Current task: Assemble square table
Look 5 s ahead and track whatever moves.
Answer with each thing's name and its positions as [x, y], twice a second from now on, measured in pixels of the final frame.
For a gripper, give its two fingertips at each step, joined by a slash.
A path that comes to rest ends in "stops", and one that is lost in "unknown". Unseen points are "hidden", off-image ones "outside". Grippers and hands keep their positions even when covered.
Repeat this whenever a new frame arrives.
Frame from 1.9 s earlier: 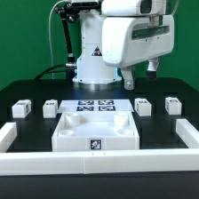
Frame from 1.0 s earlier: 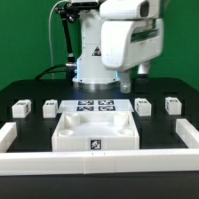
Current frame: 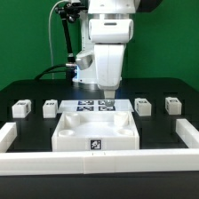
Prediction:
white square tabletop: [96, 130] [96, 130] [96, 130] [96, 130] [96, 130] [97, 131] [108, 132] [127, 134] [144, 135] [144, 136] [144, 136]
gripper: [110, 104]/[111, 95] [105, 106]/[104, 98] [105, 111]/[104, 103] [104, 122]/[104, 112] [104, 120]/[104, 116] [104, 118]/[104, 117] [108, 118]/[108, 118] [129, 121]/[129, 121] [144, 121]/[144, 120] [144, 122]/[143, 121] [145, 127]/[141, 117]

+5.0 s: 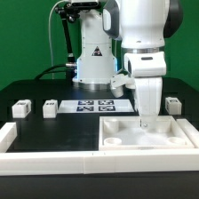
gripper: [145, 127]/[141, 117] [146, 119]/[146, 109] [155, 103]/[162, 96] [152, 103]/[168, 97] [160, 100]/[185, 97] [163, 99]/[189, 97] [161, 97]/[187, 96] [162, 99]/[187, 98] [161, 102]/[186, 101] [161, 105]/[185, 104] [167, 105]/[178, 105]

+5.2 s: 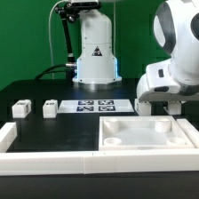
white table leg: [173, 106] [173, 98] [173, 87] [173, 79] [174, 73] [175, 79] [181, 81] [182, 88] [179, 93] [178, 100] [177, 108]
gripper: [167, 105]/[178, 105] [167, 98]/[177, 97] [164, 82]/[175, 81] [165, 84]/[177, 83] [167, 74]/[180, 72] [168, 78]/[181, 76] [172, 80]/[186, 77] [174, 90]/[189, 88] [171, 91]/[186, 89] [165, 96]/[181, 94] [166, 103]/[182, 101]

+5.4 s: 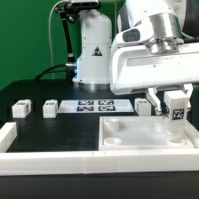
white table leg: [175, 113] [177, 117] [179, 120] [180, 121] stops
gripper: [166, 113]/[181, 111] [169, 114]/[185, 112] [170, 120]/[186, 118] [170, 120]/[186, 119] [161, 122]/[195, 118] [158, 108]/[194, 104] [159, 107]/[194, 102] [163, 109]/[197, 102] [164, 117]/outside [174, 115]/[191, 111] [174, 115]/[191, 112]

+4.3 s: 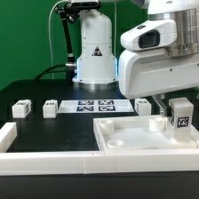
white square tabletop: [142, 137] [144, 136] [146, 136] [148, 136] stops
gripper: [171, 116]/[194, 111] [174, 115]/[190, 112] [171, 113]/[188, 113] [171, 112]/[186, 114] [180, 111]/[190, 115] [179, 110]/[191, 115] [171, 110]/outside [170, 112]/outside [168, 114]/outside [173, 116]/[194, 112] [174, 116]/[190, 113]

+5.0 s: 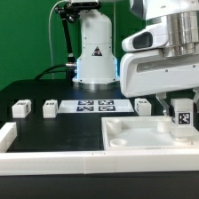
gripper: [174, 116]/[190, 113] [174, 115]/[192, 115] [178, 114]/[192, 116] [180, 115]/[191, 117] [176, 112]/outside [170, 114]/outside [172, 112]/outside [168, 117]/[197, 111] [175, 116]/[189, 113] [174, 116]/[190, 113] [174, 115]/[192, 114]

